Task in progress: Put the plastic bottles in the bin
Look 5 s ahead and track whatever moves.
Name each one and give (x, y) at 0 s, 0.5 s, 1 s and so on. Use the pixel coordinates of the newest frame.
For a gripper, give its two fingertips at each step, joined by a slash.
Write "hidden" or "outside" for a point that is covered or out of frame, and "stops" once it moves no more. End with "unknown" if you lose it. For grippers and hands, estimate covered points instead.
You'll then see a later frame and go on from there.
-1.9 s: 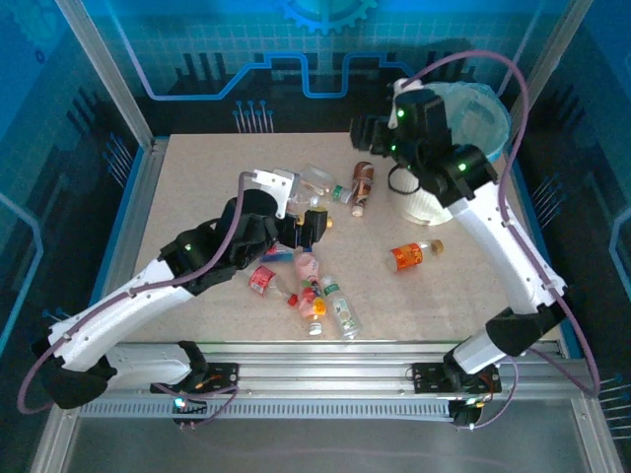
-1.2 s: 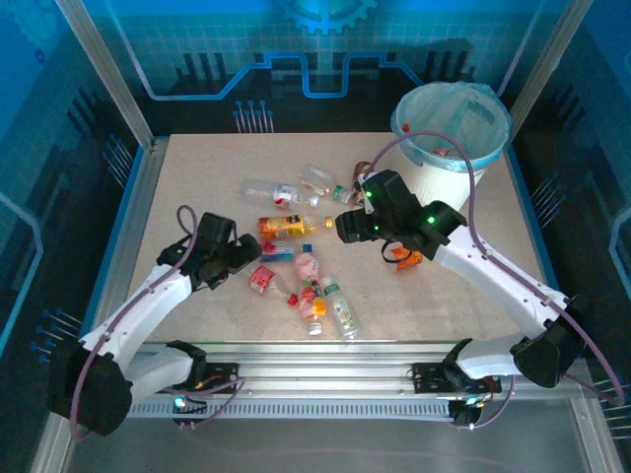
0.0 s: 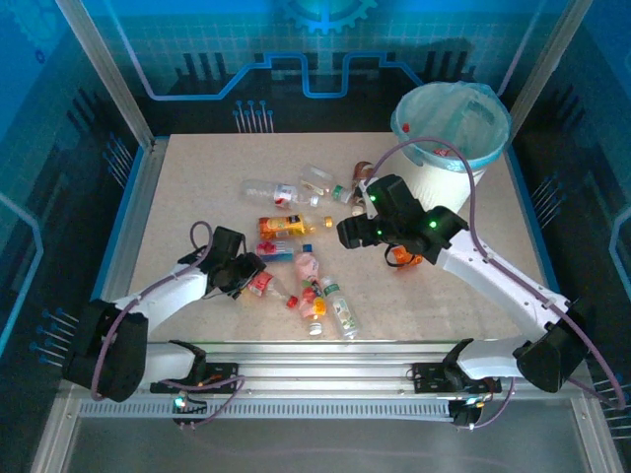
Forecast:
clear bottle with red label and red cap: (259, 282) (243, 268) (229, 212) (298, 221) (336, 233) (344, 232) (346, 227) (348, 221) (350, 215) (355, 208) (379, 171)
robot's left gripper: (245, 284)/(260, 269) (226, 269)/(240, 255) (205, 215)/(224, 209) (301, 215)/(317, 229) (335, 227)/(346, 246) (333, 223)/(344, 242) (336, 218)/(347, 236) (336, 213)/(348, 229) (336, 206)/(348, 222) (336, 197)/(349, 212) (338, 193)/(350, 206)
robot's right gripper: (345, 230)/(374, 220) (347, 230)/(375, 221) (348, 215)/(375, 204) (356, 211)/(382, 192) (355, 225)/(377, 195) (348, 219)/(370, 191) (345, 209)/(365, 188) (344, 201)/(366, 185) (351, 195)/(369, 185) (349, 191)/(372, 183) (356, 188)/(372, 185)

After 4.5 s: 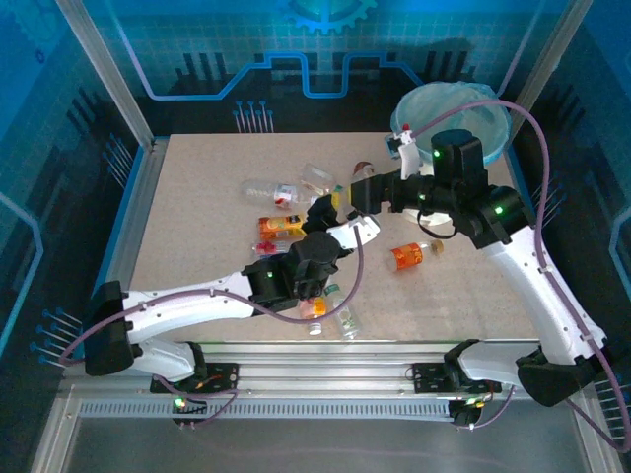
clear bottle with red label and red cap: (355, 207) (380, 169) (406, 131) (439, 90) hidden (435, 139) (436, 142) (436, 146) (429, 153) (431, 153) hidden
white bin with blue liner: (446, 151) (446, 151) (446, 151) (446, 151) (446, 151) (446, 151) (445, 151) (443, 152) (434, 156) stops
robot's left gripper: (336, 197)/(349, 211) (338, 193)/(350, 206) (318, 173)/(346, 194) (277, 168)/(316, 185) (248, 176)/(289, 190) (239, 180)/(279, 193) (252, 183)/(290, 198) (258, 182)/(296, 197) (252, 180)/(293, 193) (240, 212)/(280, 221) (276, 268)/(310, 274)
robot's right gripper: (349, 191)/(372, 184) (357, 188)/(373, 185) (380, 158)/(400, 153) (433, 80)/(464, 81) (402, 116)/(428, 114) (408, 131)/(432, 132) (415, 125)/(446, 129) (420, 129)/(449, 130) (400, 119)/(434, 120) (402, 97)/(441, 99) (386, 150)/(424, 146)

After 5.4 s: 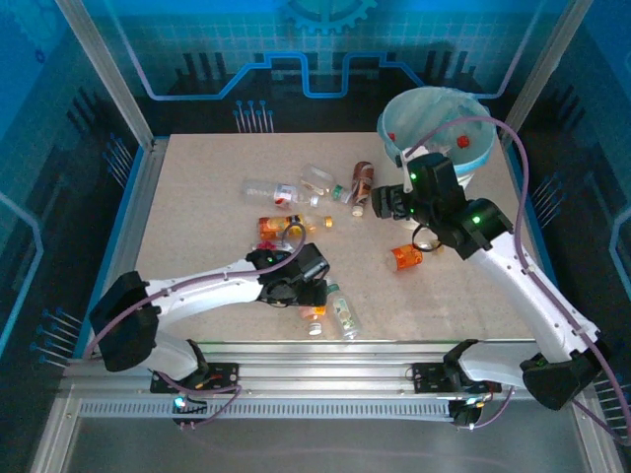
pink-label bottle with white cap: (311, 292) (311, 293) (300, 283) (310, 249) (319, 222) (329, 216) (338, 210) (345, 206) hidden hidden hidden
robot's left gripper: (285, 294)/(317, 296) (295, 303)/(320, 302) (288, 296)/(308, 293) (280, 265)/(299, 268) (302, 238)/(317, 256) (317, 241)/(328, 264) (318, 241)/(329, 266) (284, 211)/(316, 245) (260, 208)/(299, 234) (264, 211)/(302, 236) (271, 211)/(309, 236)
robot's right gripper: (381, 193)/(415, 187) (380, 196)/(415, 189) (377, 197)/(412, 190) (362, 197)/(394, 186) (344, 217)/(362, 185) (341, 232)/(348, 200) (339, 232)/(341, 206) (350, 187)/(365, 165) (402, 76)/(436, 68) (404, 92)/(431, 85) (395, 87)/(421, 80)

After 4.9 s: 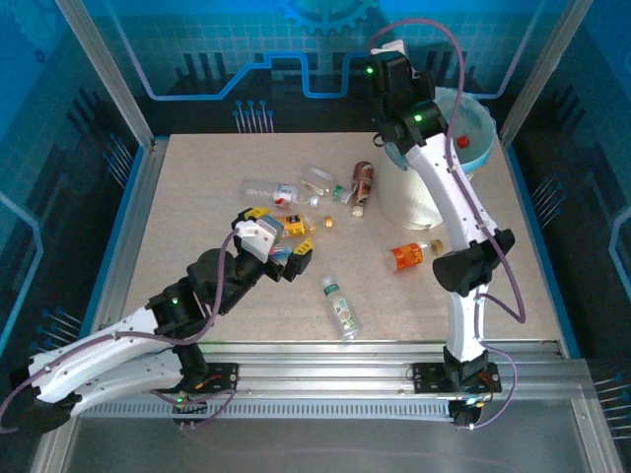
pink-label bottle with white cap: hidden hidden hidden hidden (430, 122) (424, 132) (420, 144) stops
clear bottle with green and white label: (341, 309) (341, 309) (341, 309) (341, 309) (341, 309) (341, 309) (341, 309) (341, 309) (341, 309) (341, 309) (341, 292)
robot's left gripper: (270, 212)/(308, 237) (268, 209)/(306, 234) (270, 209)/(308, 233) (274, 209)/(312, 232) (279, 210)/(316, 233) (281, 206)/(319, 229) (279, 205)/(316, 228) (267, 209)/(306, 227) (283, 242)/(319, 247) (318, 310)/(353, 313) (327, 322)/(356, 323)
robot's right gripper: (396, 88)/(423, 80) (417, 99)/(443, 92) (434, 121)/(461, 117) (431, 137)/(461, 134) (427, 142)/(464, 140) (419, 143)/(456, 145) (410, 132)/(447, 140) (396, 117)/(436, 124) (382, 146)/(426, 143) (404, 216)/(447, 210) (408, 220)/(450, 212)

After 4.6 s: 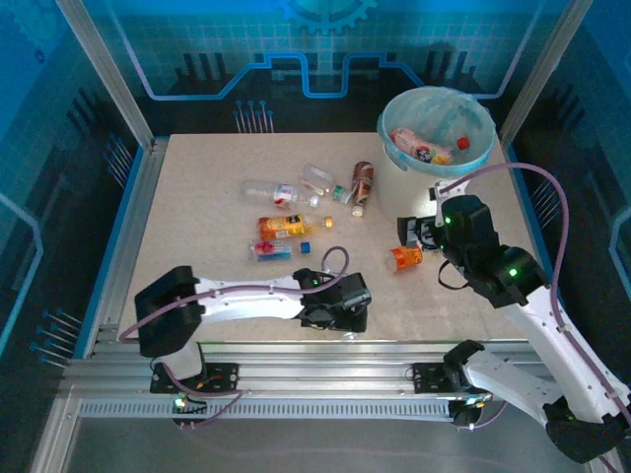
clear bottle with green and white label: (341, 309) (341, 288) (341, 266) (339, 245) (332, 232) (334, 238) (334, 239) (331, 239) (335, 225) (365, 166) hidden
robot's left gripper: (319, 319)/(356, 322) (328, 321)/(356, 322) (329, 310)/(354, 311) (322, 264)/(344, 275) (315, 245)/(334, 268) (317, 245)/(335, 270) (317, 245)/(335, 270) (313, 242)/(331, 268) (291, 226)/(325, 258) (280, 217)/(318, 244) (281, 199)/(323, 214)
robot's right gripper: (408, 218)/(450, 212) (407, 221)/(449, 214) (410, 223)/(452, 216) (385, 221)/(418, 205) (357, 210)/(374, 185) (343, 211)/(352, 188) (338, 211)/(342, 195) (333, 209)/(336, 195) (337, 197)/(343, 183) (369, 137)/(385, 126) (389, 68)/(408, 64)

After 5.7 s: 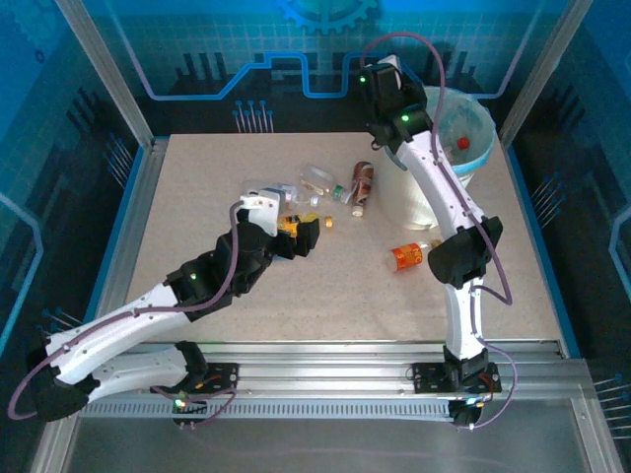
clear bottle with red label and red cap: (432, 152) (436, 156) hidden (434, 157) (439, 160) (443, 163) hidden hidden (427, 172) stops
pink-label bottle with white cap: (421, 147) hidden (424, 152) hidden hidden hidden hidden (430, 158) (418, 163) stops
clear bottle with green and white label: hidden hidden hidden hidden hidden hidden (426, 148) (423, 151) (408, 156) stops
white bin with blue liner: (433, 156) (434, 157) (434, 157) (434, 157) (439, 159) (443, 162) (443, 162) (443, 162) (429, 168) stops
robot's left gripper: (271, 204)/(312, 214) (273, 205)/(313, 216) (277, 209)/(316, 218) (281, 211)/(320, 221) (281, 212)/(320, 222) (281, 213)/(320, 223) (281, 215)/(320, 224) (281, 215)/(320, 224) (278, 216)/(317, 224) stops
robot's right gripper: (403, 99)/(417, 93) (420, 108)/(435, 105) (432, 106)/(448, 107) (407, 119)/(422, 117) (414, 122)/(429, 117) (429, 118)/(445, 115) (431, 120)/(447, 121) (423, 131)/(438, 133) (400, 125)/(414, 129) (406, 143)/(442, 148) (419, 134)/(459, 145)

